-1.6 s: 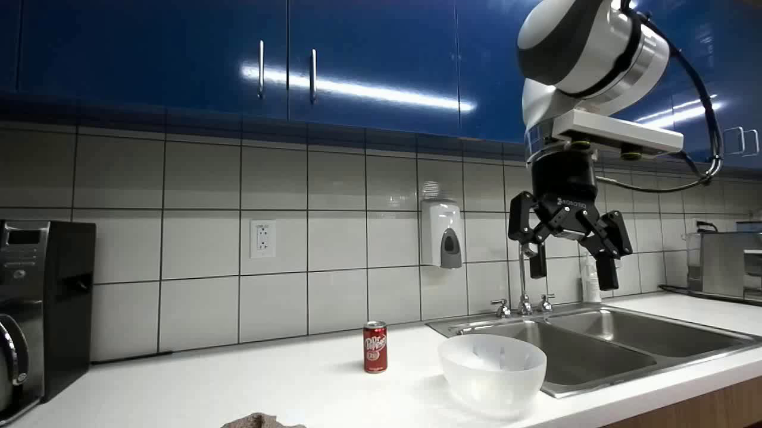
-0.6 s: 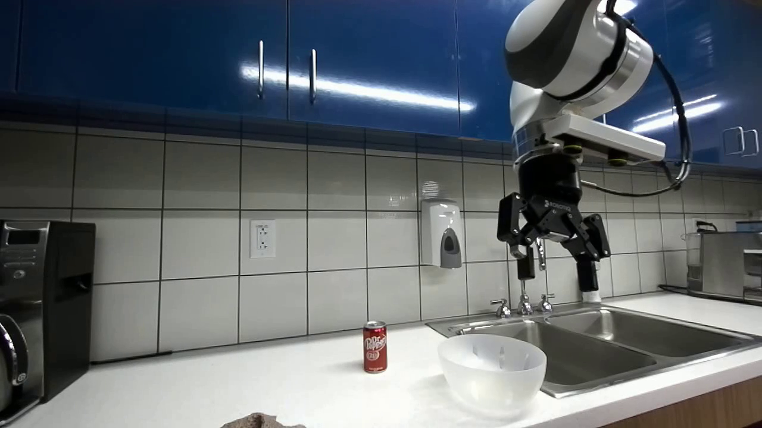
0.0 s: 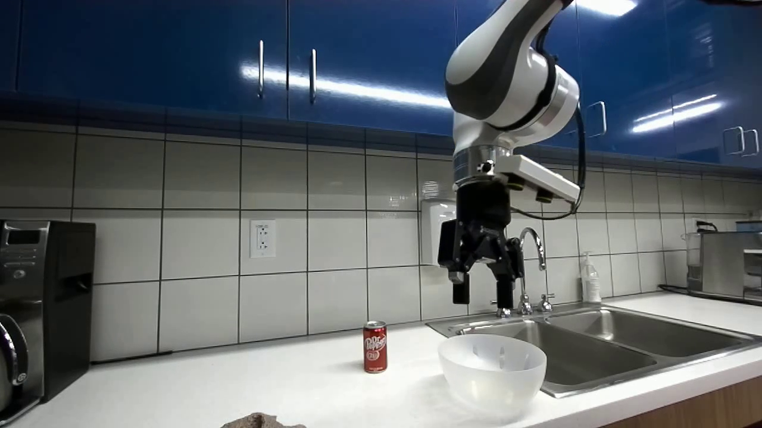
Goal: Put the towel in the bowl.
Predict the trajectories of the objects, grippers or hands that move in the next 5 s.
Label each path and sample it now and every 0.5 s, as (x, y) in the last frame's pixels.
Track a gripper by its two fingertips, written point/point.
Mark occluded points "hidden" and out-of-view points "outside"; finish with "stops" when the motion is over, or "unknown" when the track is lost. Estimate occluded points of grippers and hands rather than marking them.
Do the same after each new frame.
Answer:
gripper: (503, 308)/(466, 304) (439, 325)/(401, 326) (386, 344)/(348, 353) (338, 372)/(294, 390) (304, 397)/(257, 423) (283, 413)/outside (277, 417)/outside (272, 420)/outside (271, 419)/outside (269, 419)/outside outside

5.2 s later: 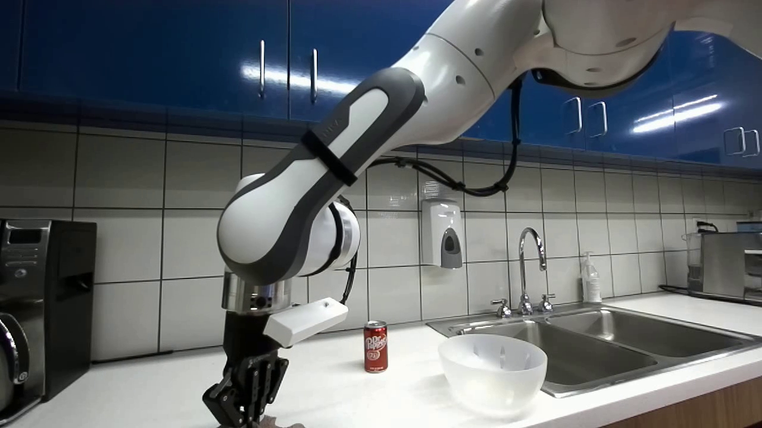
brown knitted towel: (260, 426) (258, 425) (229, 423) (263, 395) (300, 369) (353, 349) (387, 322) (398, 295) (416, 285) (438, 281) (467, 282)
gripper: outside outside (239, 408)/(237, 409) (261, 354)/(259, 355) (315, 315)/(313, 316) (365, 299)/(364, 299) (392, 269)/(391, 269) (401, 243)/(399, 244) (418, 240)/(416, 241) (439, 231)/(438, 231) (479, 218)/(478, 218)

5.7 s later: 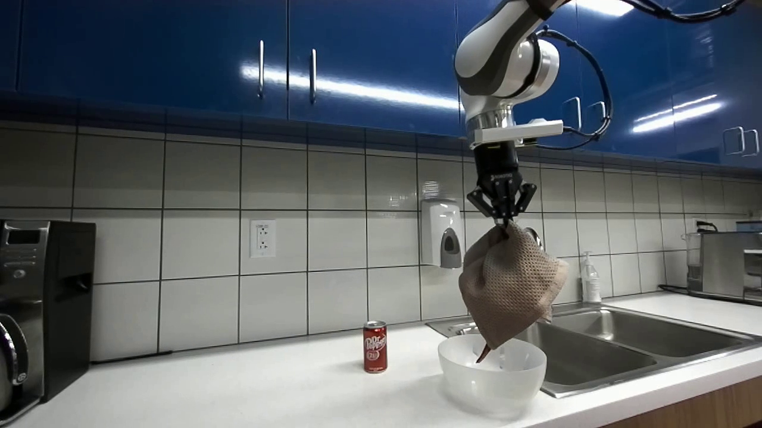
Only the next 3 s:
brown knitted towel: (510, 283) (502, 305) (495, 326) (490, 346) (495, 359) stops
gripper: (511, 239)/(509, 239) (497, 265)/(495, 265) (493, 290)/(491, 291) (490, 304)/(484, 305) (484, 293)/(454, 299) (487, 256)/(445, 264) (496, 248)/(450, 257)

